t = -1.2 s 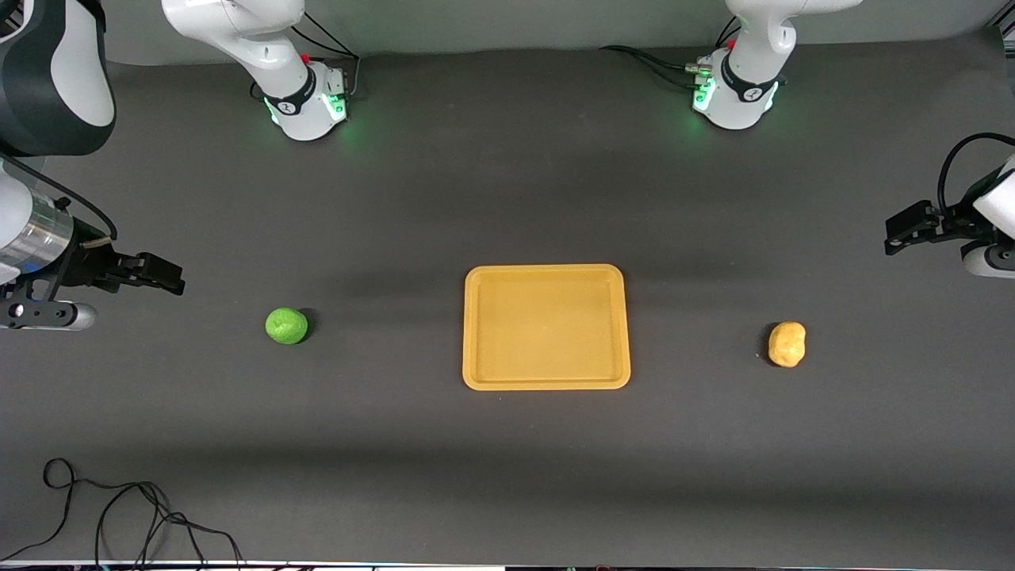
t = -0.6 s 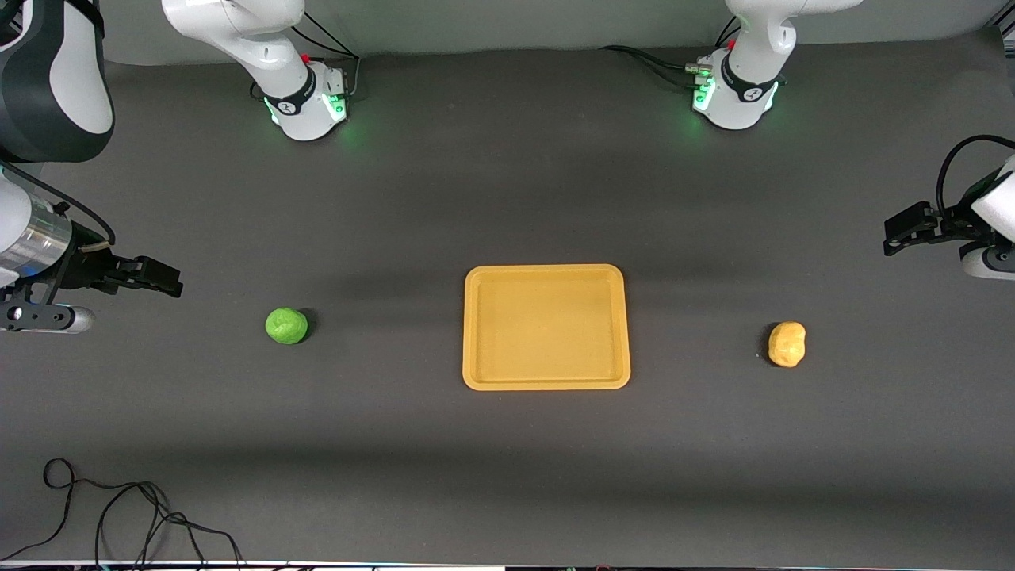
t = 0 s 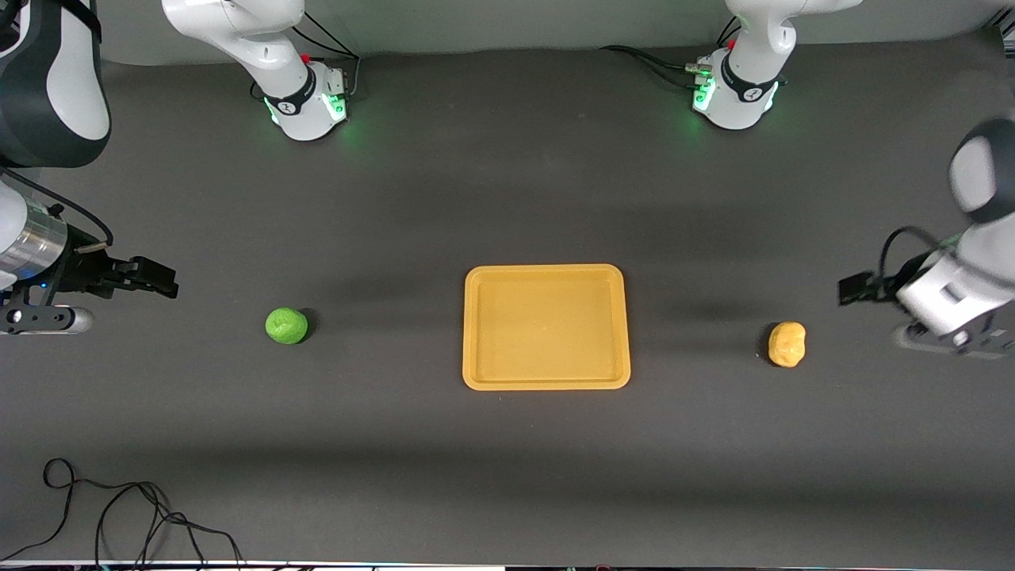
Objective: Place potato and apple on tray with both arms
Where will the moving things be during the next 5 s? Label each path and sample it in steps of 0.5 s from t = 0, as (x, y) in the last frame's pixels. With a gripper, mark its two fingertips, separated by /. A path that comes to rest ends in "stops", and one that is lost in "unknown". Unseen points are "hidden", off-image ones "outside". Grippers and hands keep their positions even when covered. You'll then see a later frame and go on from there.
green apple: (285, 325) (285, 325) (285, 325) (285, 325) (285, 325) (278, 326) (250, 315) (281, 311) (357, 314) (429, 316) (485, 317)
yellow potato: (787, 344) (787, 344) (787, 344) (784, 345) (712, 309) hidden hidden hidden hidden (599, 319) (599, 319)
robot's left gripper: (843, 301)/(901, 307) (780, 333)/(828, 340) (765, 340)/(807, 347) (777, 342)/(806, 347) (688, 305)/(719, 303) (588, 298)/(616, 295) (586, 313)/(613, 310) (582, 317)/(621, 313) (636, 337)/(683, 330) (751, 309)/(806, 304) (789, 272)/(848, 267)
robot's right gripper: (115, 292)/(174, 292) (138, 308)/(194, 307) (194, 315)/(242, 313) (239, 317)/(282, 315) (257, 331)/(297, 330) (261, 333)/(294, 332) (227, 318)/(264, 317) (244, 315)/(283, 315) (305, 315)/(343, 316) (419, 323)/(456, 327) (487, 319)/(520, 327)

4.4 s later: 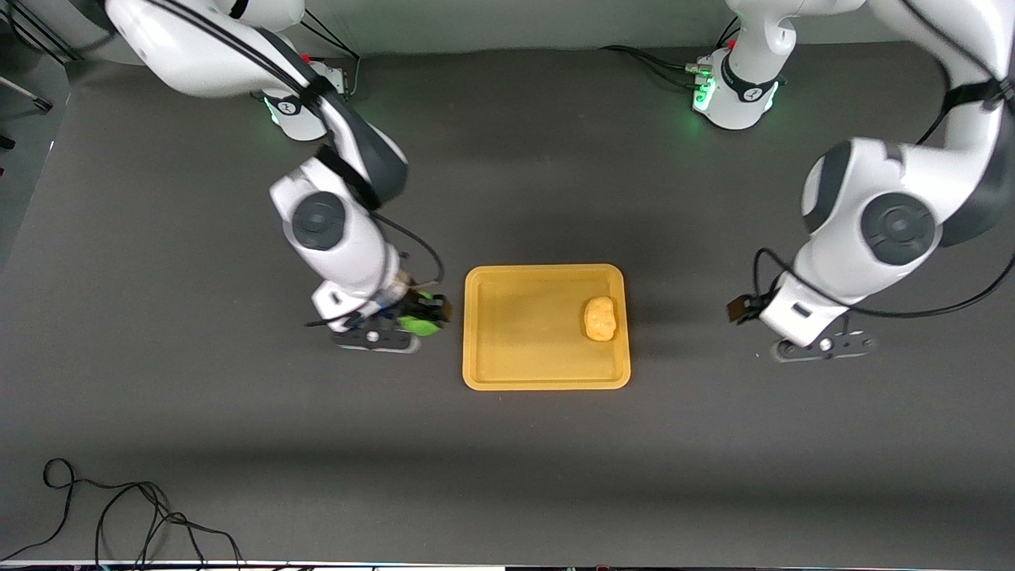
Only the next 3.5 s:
green apple: (417, 316) (473, 316) (524, 317) stops
robot's left gripper: (738, 321)/(791, 315) (776, 280)/(834, 275) (828, 266)/(889, 259) (842, 255)/(905, 249) (844, 254)/(907, 250) (836, 255)/(898, 251) (856, 250)/(920, 248) (855, 250)/(919, 247)
robot's right gripper: (398, 320)/(436, 323) (478, 319)/(512, 327) (503, 319)/(536, 326) (506, 316)/(539, 324) (477, 335)/(519, 346) (384, 323)/(432, 333) (223, 319)/(273, 336) (119, 273)/(173, 292)

